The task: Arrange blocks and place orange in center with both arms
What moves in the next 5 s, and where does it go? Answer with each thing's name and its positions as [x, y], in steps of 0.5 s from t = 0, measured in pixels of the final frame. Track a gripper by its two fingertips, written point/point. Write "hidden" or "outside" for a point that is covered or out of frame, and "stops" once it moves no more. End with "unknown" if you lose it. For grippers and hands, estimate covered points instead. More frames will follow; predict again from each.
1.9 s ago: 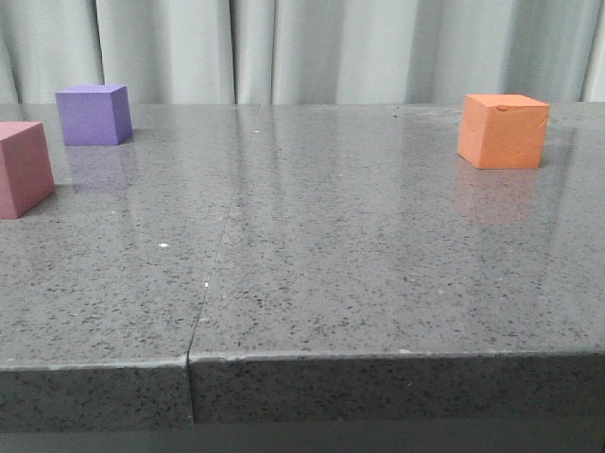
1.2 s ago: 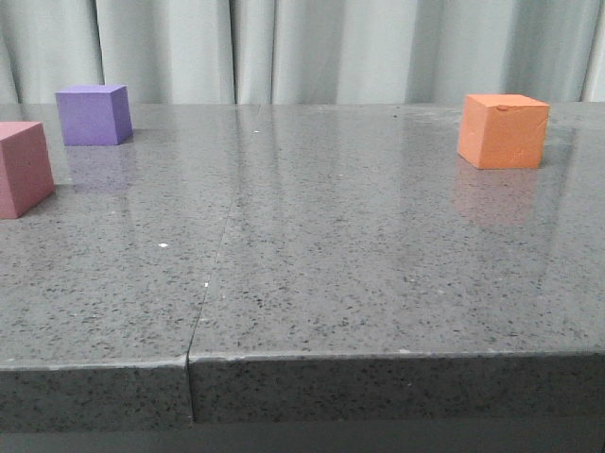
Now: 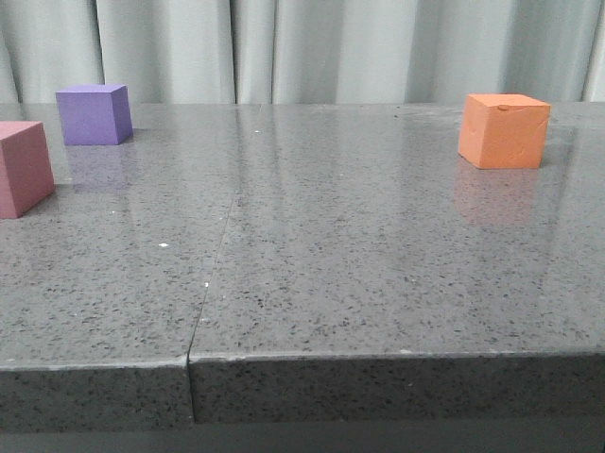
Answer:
orange block: [504, 131] [504, 131] [504, 131] [504, 131] [504, 131] [504, 131] [504, 131] [502, 130] [465, 105] [418, 73] [319, 107]
robot's right gripper: outside outside outside outside [498, 32]/[568, 47] [477, 91]/[543, 104] [469, 125]/[533, 137] [477, 126]/[526, 135] [468, 107]/[517, 116] [392, 67]/[440, 80] [295, 97]/[346, 114]

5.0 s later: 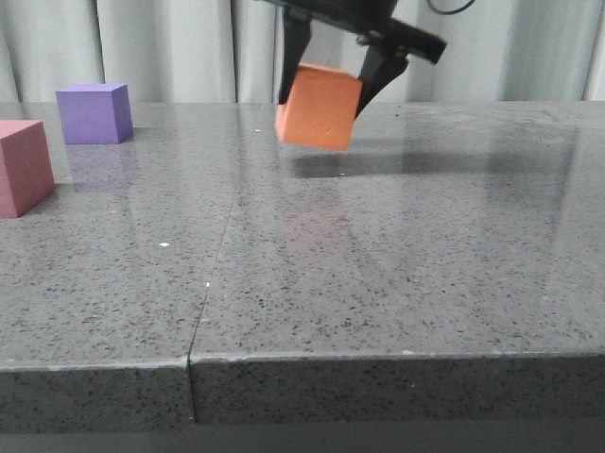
orange block: [319, 107] [311, 122] [305, 136] stops
robot's right gripper: [295, 97]/[346, 114] [279, 110]/[329, 129] [271, 106]/[334, 130] [273, 102]/[338, 126] [282, 76]/[349, 99] [339, 53]/[344, 54] [425, 58]/[425, 58] [558, 93]/[558, 93] outside outside outside

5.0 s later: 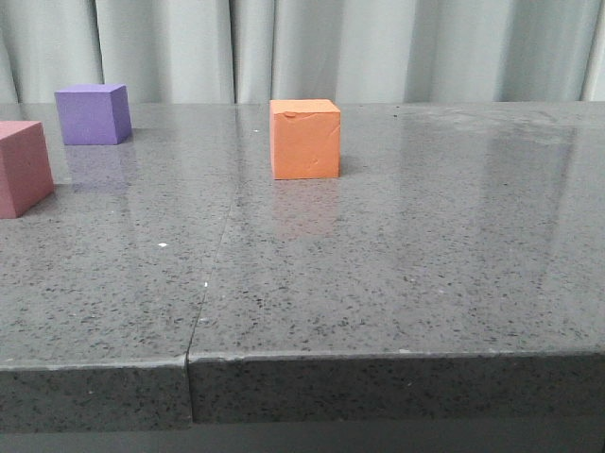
orange block: [305, 139] [305, 139] [305, 139] [305, 139] [305, 139] [305, 139] [305, 139] [305, 138] [257, 105] [134, 40] [95, 84]
robot's left gripper: outside outside outside outside outside/[238, 11] [281, 41]/[299, 66] [299, 82]/[320, 107] [304, 88]/[316, 104] [249, 54]/[272, 67] outside [12, 40]/[62, 47]

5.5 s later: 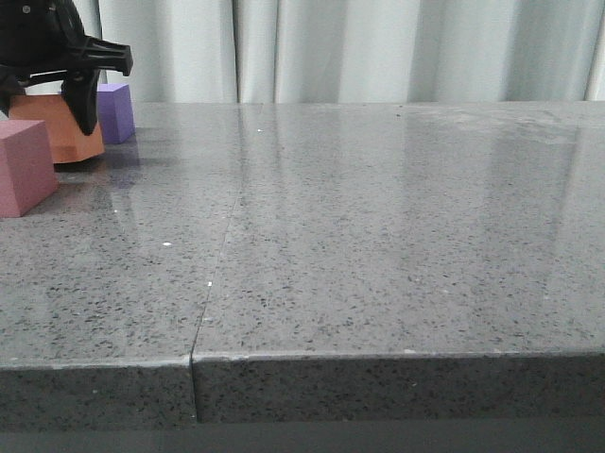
robot's left gripper: [24, 82]/[73, 85] [12, 82]/[76, 87] outside/[75, 45] outside outside outside outside outside outside outside outside

